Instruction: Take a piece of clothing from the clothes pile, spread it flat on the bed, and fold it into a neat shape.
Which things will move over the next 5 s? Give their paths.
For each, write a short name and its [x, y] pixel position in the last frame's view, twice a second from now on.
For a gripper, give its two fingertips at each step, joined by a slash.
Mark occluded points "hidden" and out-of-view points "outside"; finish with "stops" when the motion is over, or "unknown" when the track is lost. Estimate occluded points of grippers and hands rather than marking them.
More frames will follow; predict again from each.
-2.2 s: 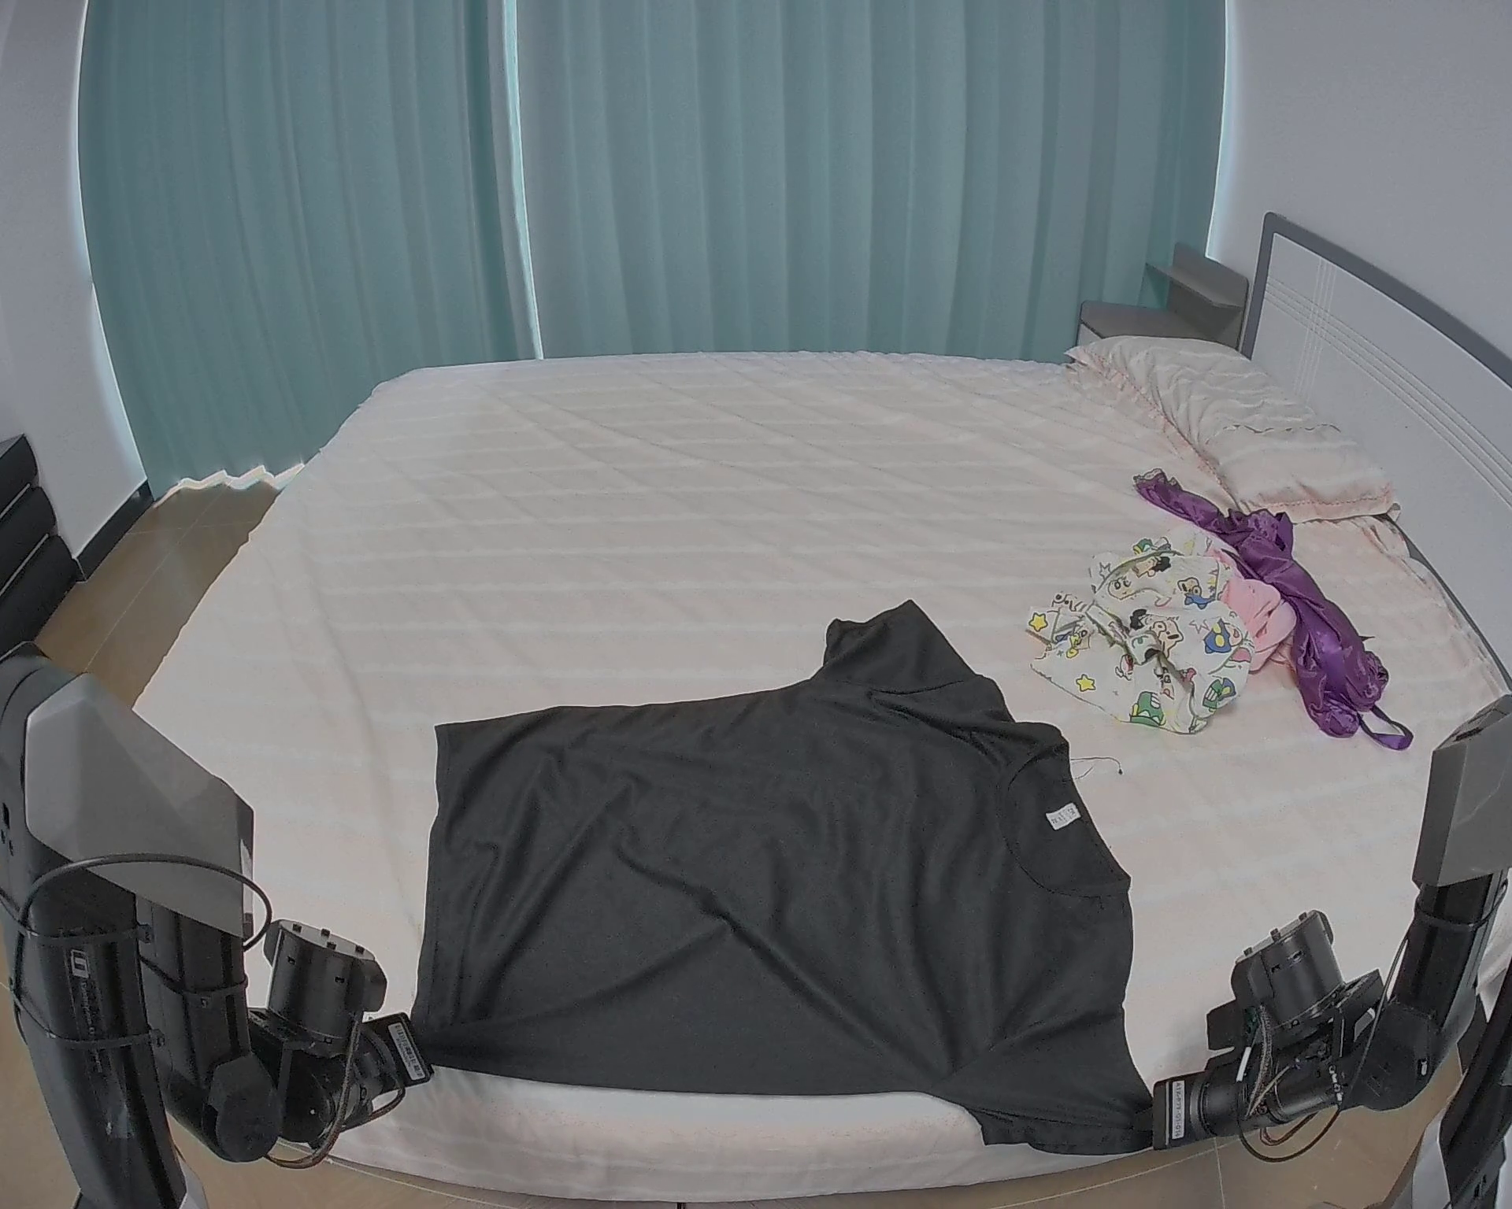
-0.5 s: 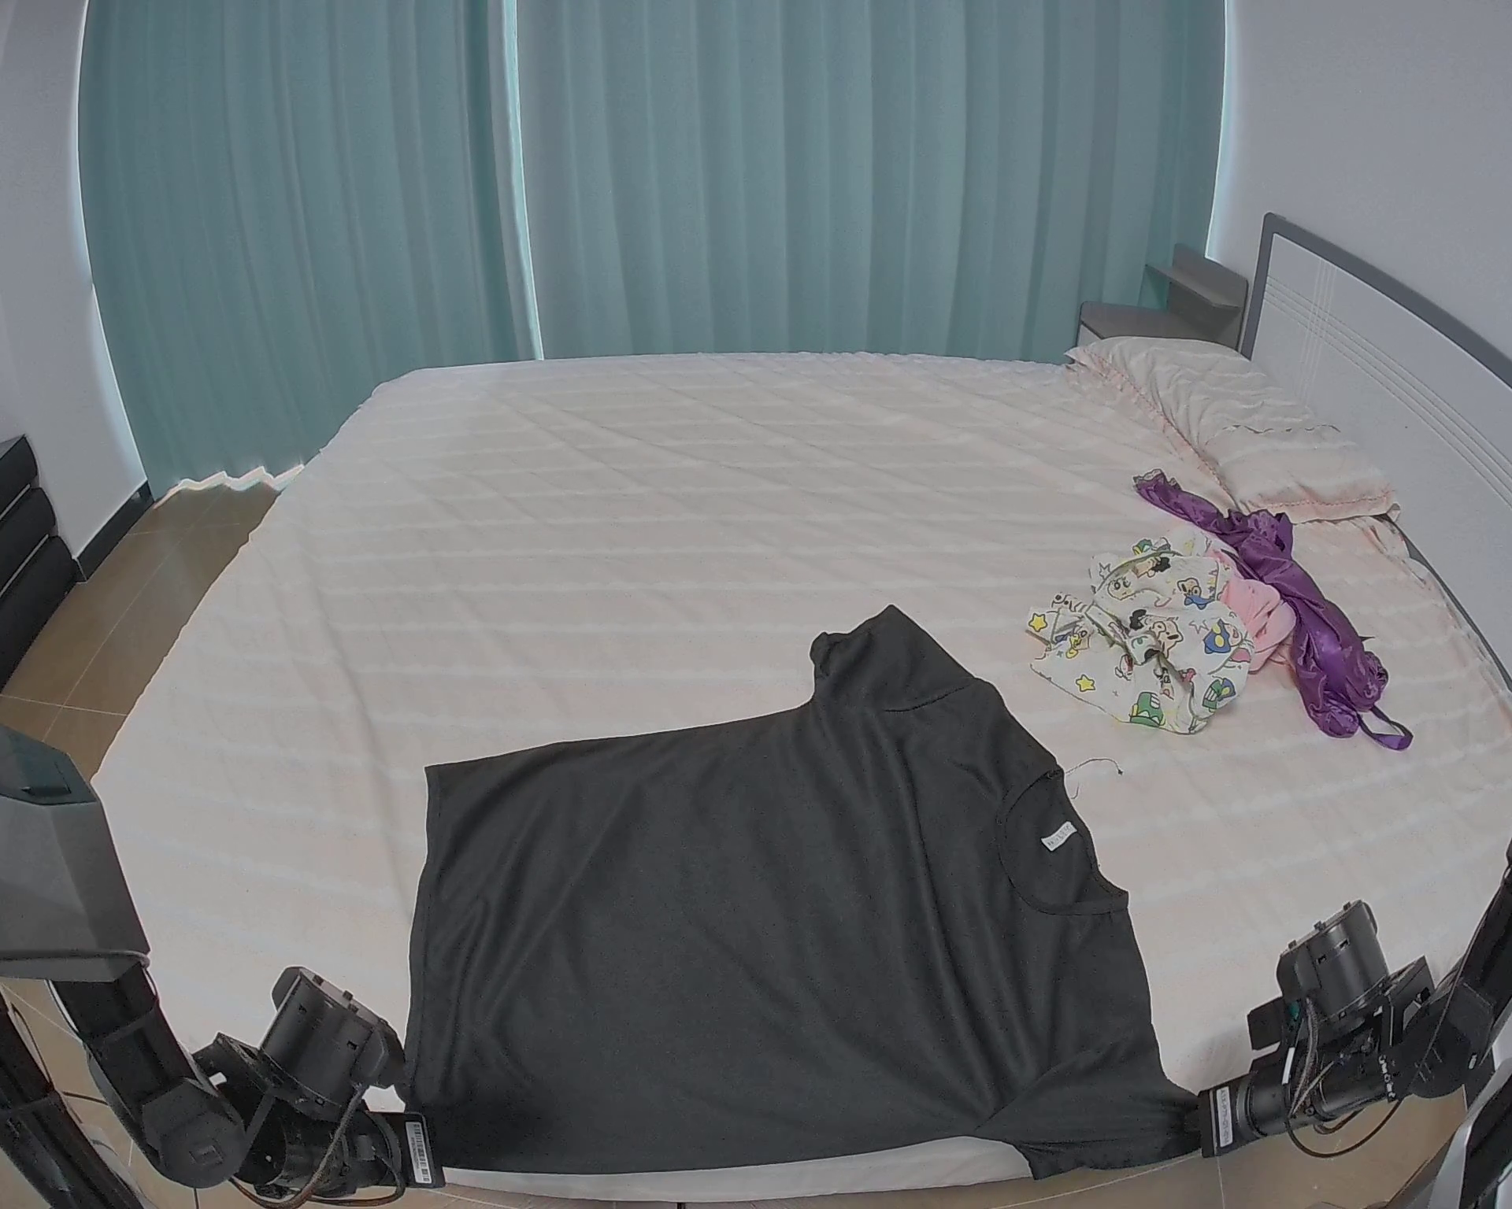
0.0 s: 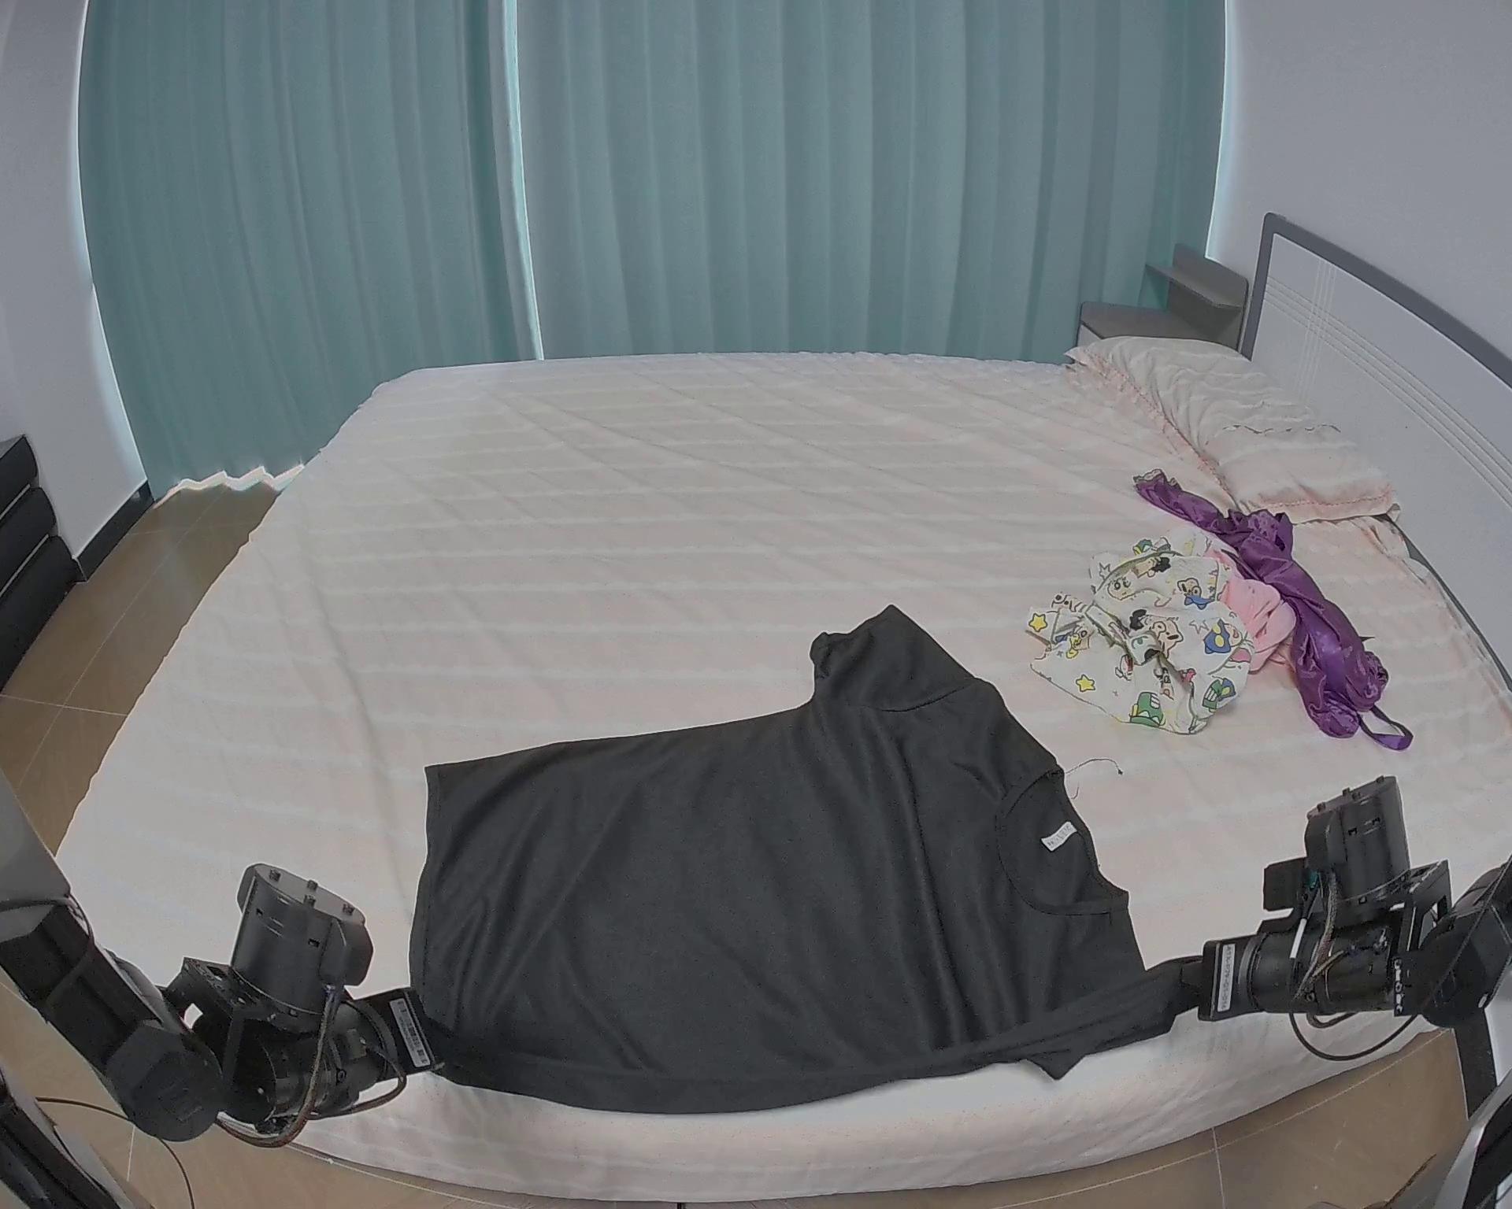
black T-shirt: [782, 890] [784, 862] [782, 859] stops
robot's left gripper: [408, 1031]/[414, 1030] [387, 989]/[393, 986] [392, 965]/[398, 962] [391, 958]/[397, 955] [414, 938]/[420, 936] [419, 930]/[424, 927] [429, 923]/[435, 920] [379, 942]/[465, 894] [346, 970]/[431, 916] [363, 1000]/[438, 935] [356, 991]/[421, 918]
robot's right gripper: [1187, 971]/[1192, 970] [1192, 873]/[1197, 873] [1169, 819]/[1174, 819] [1139, 793]/[1144, 794] [1121, 790]/[1126, 791] [1108, 788]/[1113, 789] [1097, 783]/[1101, 785] [1091, 792]/[1096, 793] [1102, 819]/[1106, 821] [1089, 886]/[1180, 910] [1088, 907]/[1174, 935]

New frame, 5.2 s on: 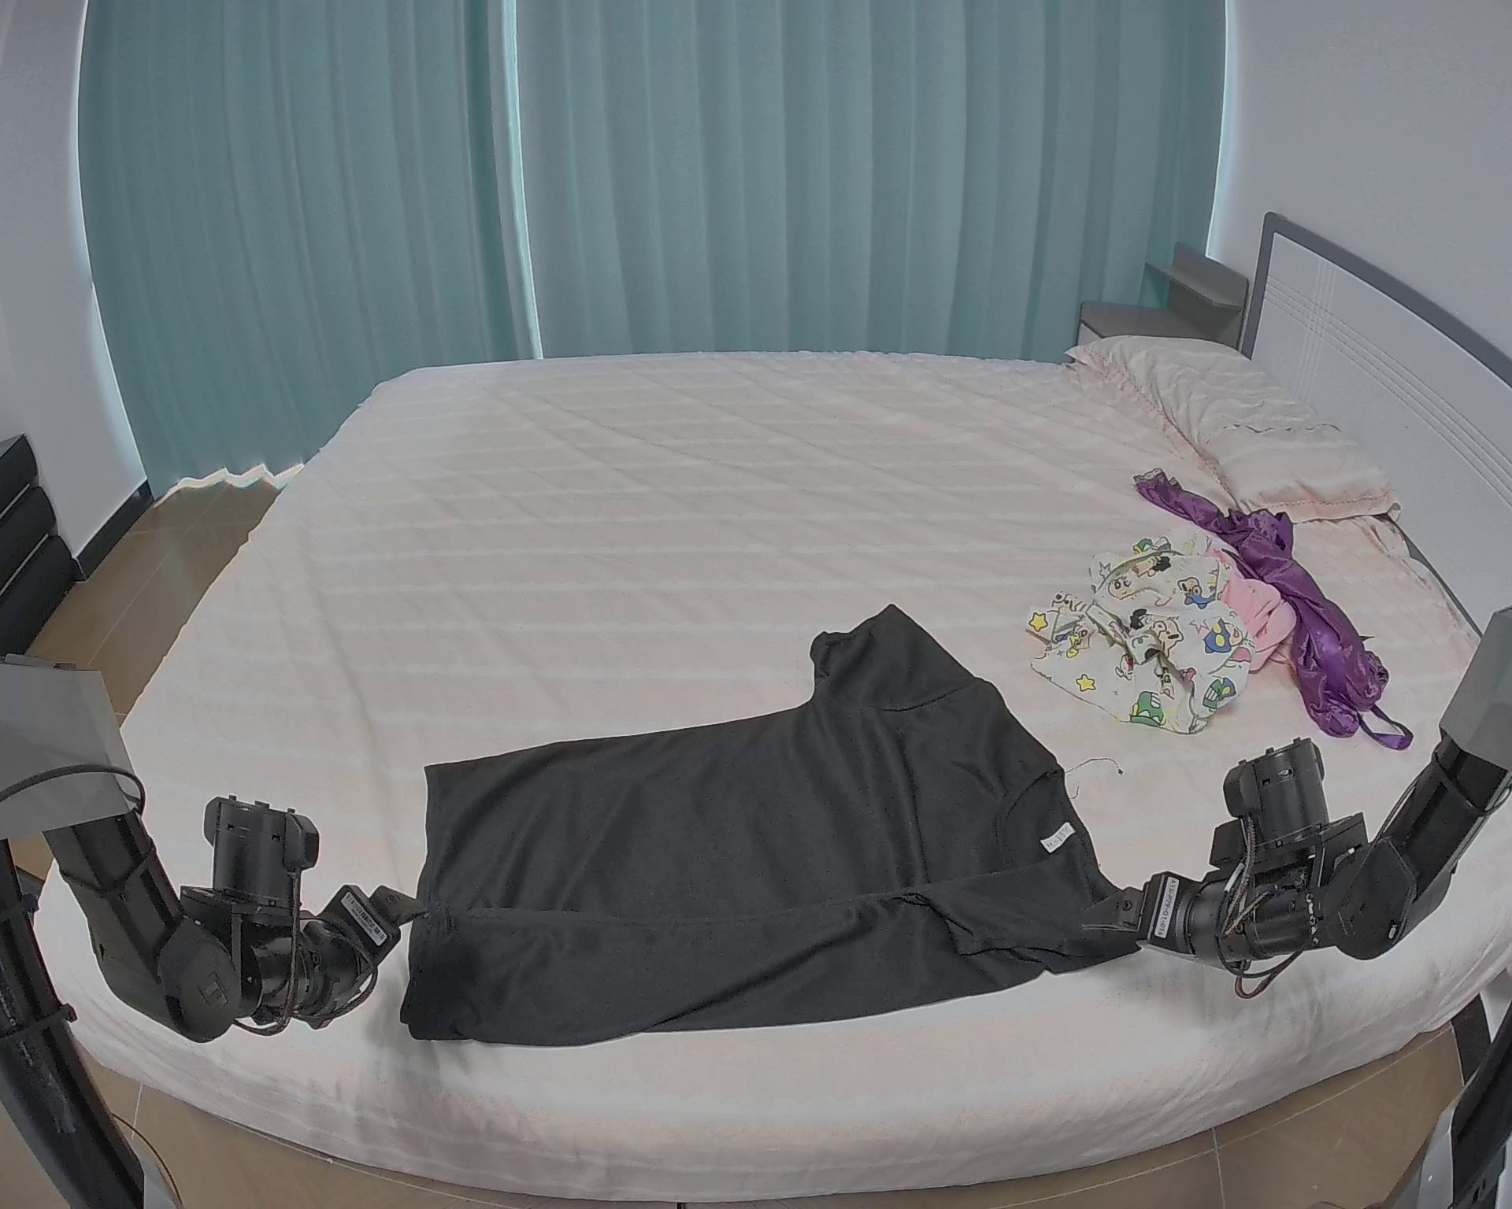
black T-shirt: [772, 857] [775, 881] [777, 919] stops
robot's left gripper: [355, 988]/[420, 913] [358, 974]/[418, 898] [386, 992]/[451, 922] [390, 987]/[462, 932] [412, 988]/[444, 967] [400, 994]/[405, 991] [395, 998]/[399, 994] [395, 998]/[399, 995] [395, 998]/[399, 994] [395, 996]/[399, 993] [376, 1010]/[420, 978]
robot's right gripper: [1089, 916]/[1176, 943] [1092, 915]/[1179, 942] [1087, 924]/[1175, 949] [1082, 935]/[1171, 957] [1082, 943]/[1171, 963] [1067, 911]/[1149, 925] [1043, 904]/[1111, 911] [1046, 932]/[1087, 936] [1084, 901]/[1087, 901] [1089, 884]/[1092, 885] [1074, 884]/[1098, 890]

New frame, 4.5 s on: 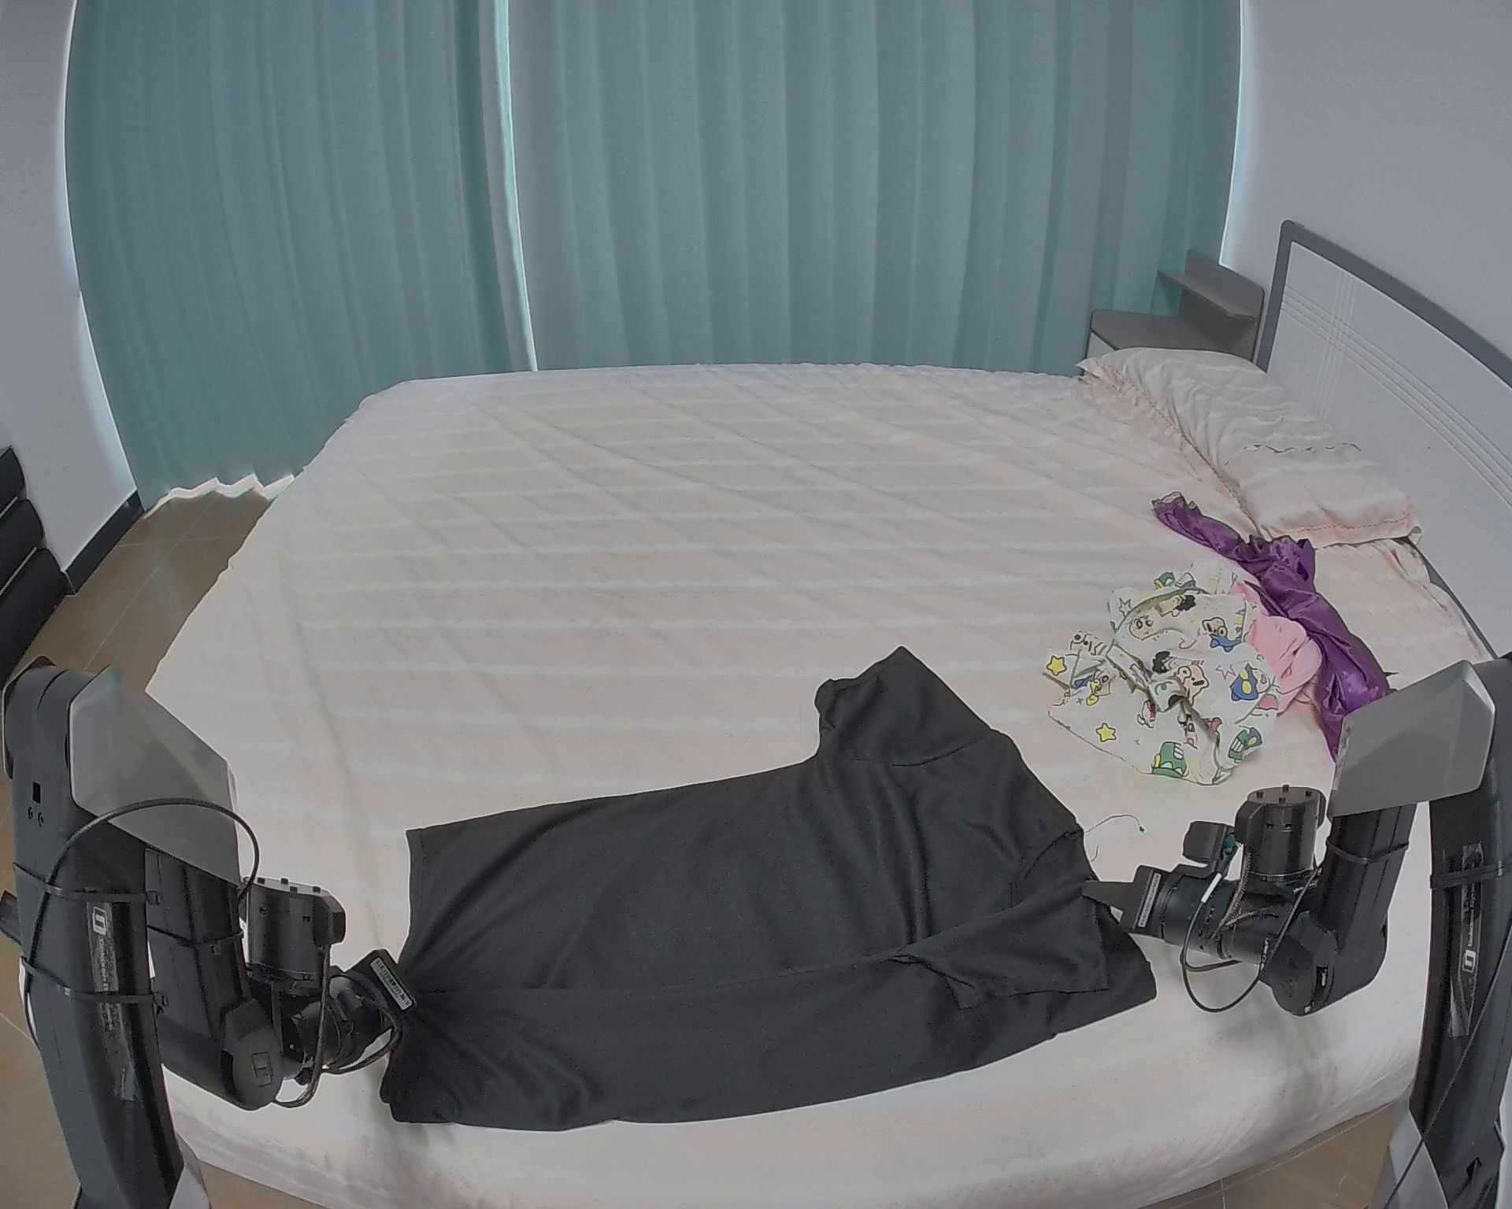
black T-shirt: [775, 916] [775, 916] [775, 916] [773, 887] [772, 857] [770, 834] stops
robot's left gripper: [395, 996]/[399, 993] [376, 1010]/[420, 978] [367, 1015]/[431, 960] [360, 1022]/[423, 965] [375, 1035]/[448, 986] [395, 1006]/[453, 960] [408, 1000]/[412, 997] [403, 999]/[406, 996] stops
robot's right gripper: [1089, 884]/[1092, 885] [1074, 884]/[1098, 890] [1073, 863]/[1124, 899] [1088, 838]/[1134, 879] [1088, 835]/[1135, 876] [1087, 841]/[1135, 880] [1094, 863]/[1149, 914] [1075, 869]/[1134, 916] [1114, 902]/[1118, 905] [1123, 904]/[1129, 909] [1074, 852]/[1127, 914]

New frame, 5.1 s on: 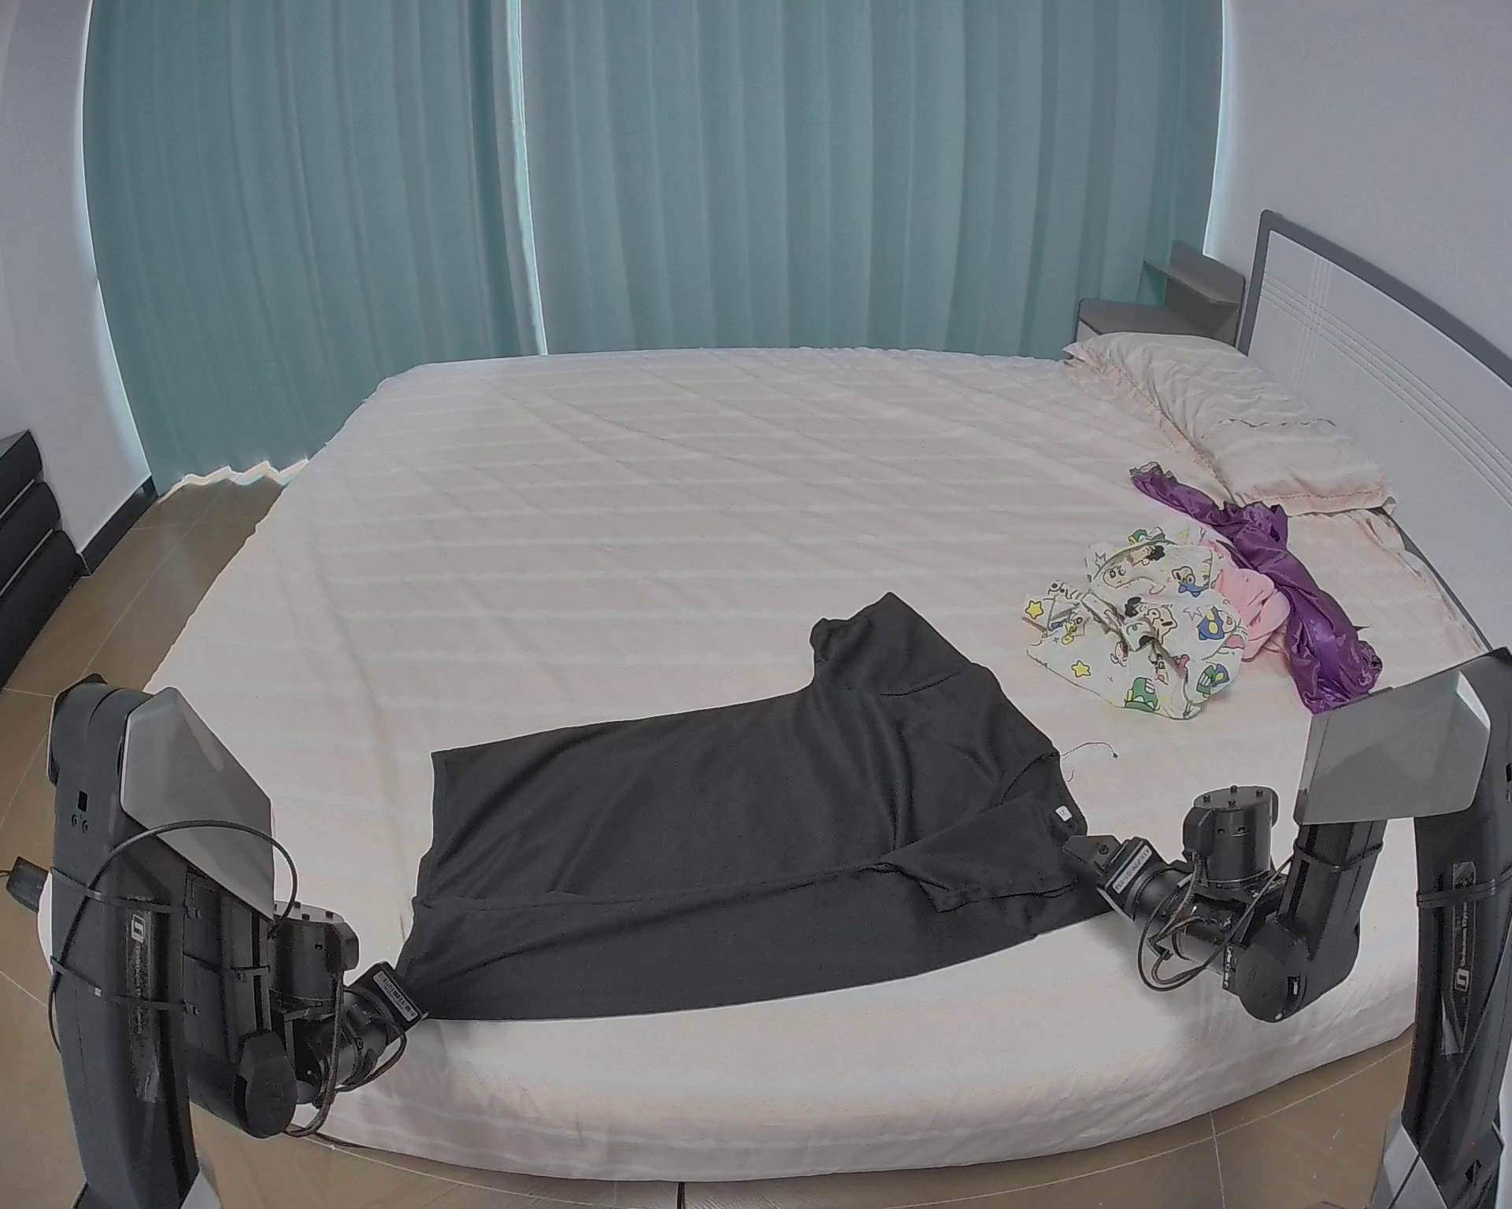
robot's left gripper: [393, 1003]/[397, 1000] [393, 1003]/[397, 1000] [384, 1004]/[388, 1001] [367, 1021]/[404, 994] [344, 973]/[407, 913] [396, 884]/[462, 836] [414, 912]/[490, 876] [439, 906]/[444, 904] [430, 899]/[433, 896] stops
robot's right gripper: [1073, 844]/[1127, 906] [1092, 882]/[1095, 886] [1121, 896]/[1124, 899] [1115, 890]/[1134, 907] [1134, 819]/[1181, 882] [1133, 820]/[1180, 880] [1122, 839]/[1171, 896] [1105, 807]/[1162, 851] [1017, 792]/[1078, 815] [1019, 815]/[1076, 828] [1014, 827]/[1067, 836]

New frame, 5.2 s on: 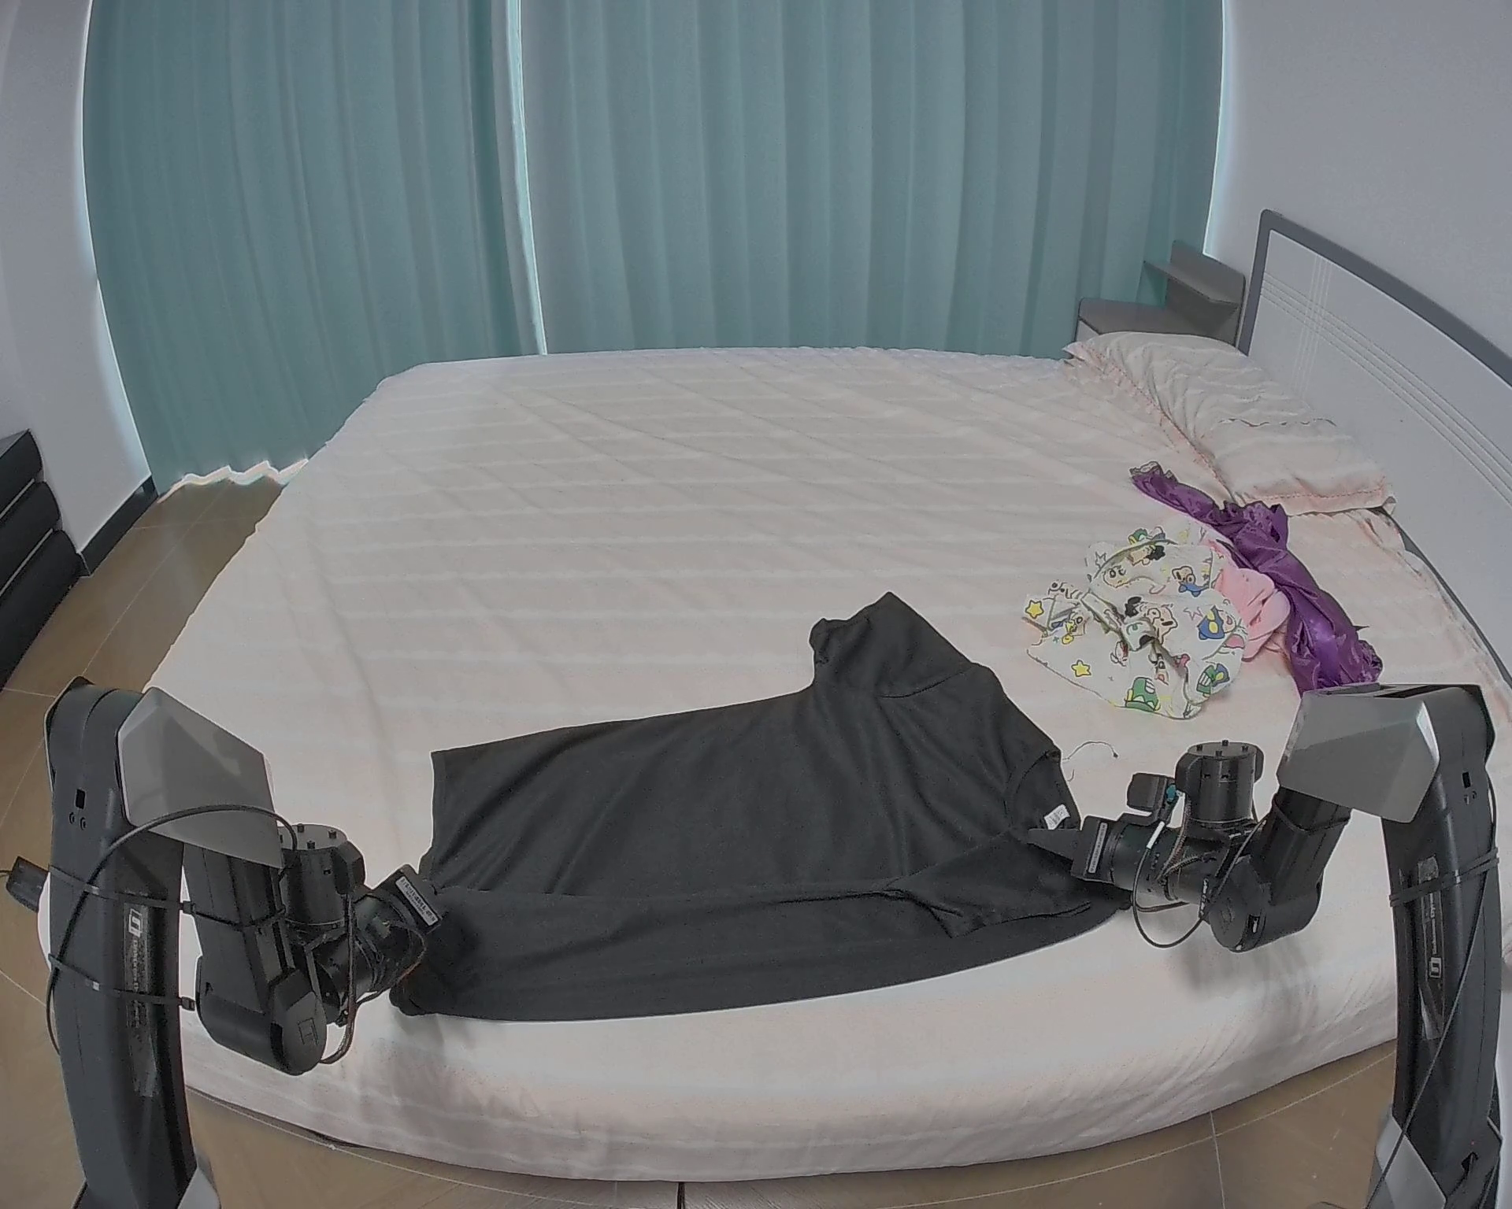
black T-shirt: [770, 838] [768, 836] [765, 834] [765, 833] [765, 831] [765, 831] [765, 816] [765, 800] stops
robot's left gripper: [421, 890]/[425, 887] [416, 890]/[419, 887] [408, 891]/[411, 888] [412, 895]/[416, 892] [384, 919]/[449, 867] [362, 893]/[424, 837] stops
robot's right gripper: [1033, 831]/[1049, 834] [1050, 804]/[1053, 805] [1060, 791]/[1063, 792] [1060, 784]/[1063, 785] [1039, 777]/[1095, 803] [1053, 747]/[1103, 804] [1010, 795]/[1063, 856] [991, 782]/[1046, 843] [1015, 813]/[1019, 817] [1023, 816]/[1026, 819] [1043, 822]/[1046, 826]

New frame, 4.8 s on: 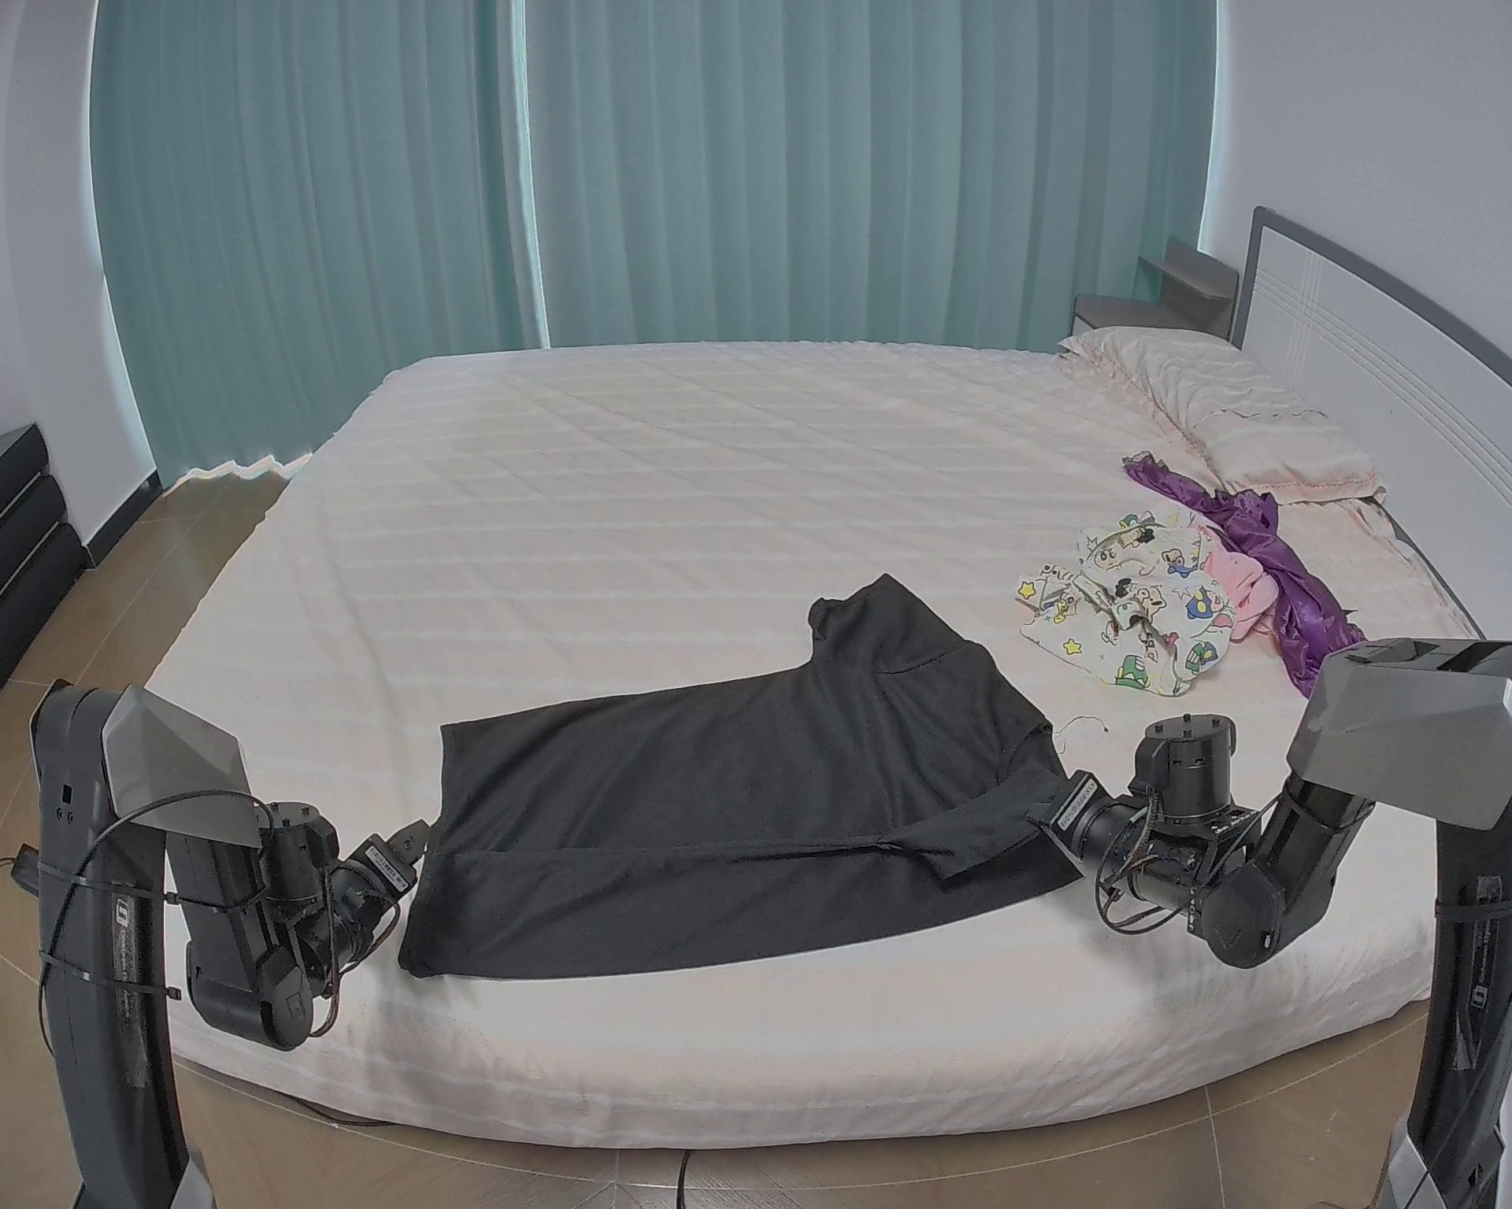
black T-shirt: [763, 800] [762, 800] [761, 800] [761, 800] [761, 800] [761, 800] [761, 800] [764, 817] [770, 868] [772, 911] [772, 915]
robot's right gripper: [1035, 812]/[1038, 815] [1043, 850]/[1049, 855] [1023, 795]/[1087, 845] [1004, 766]/[1060, 812] [999, 778]/[1043, 811] [1038, 771]/[1040, 774] [1041, 769]/[1047, 775] [1056, 721]/[1099, 777] [1085, 707]/[1125, 764] stops

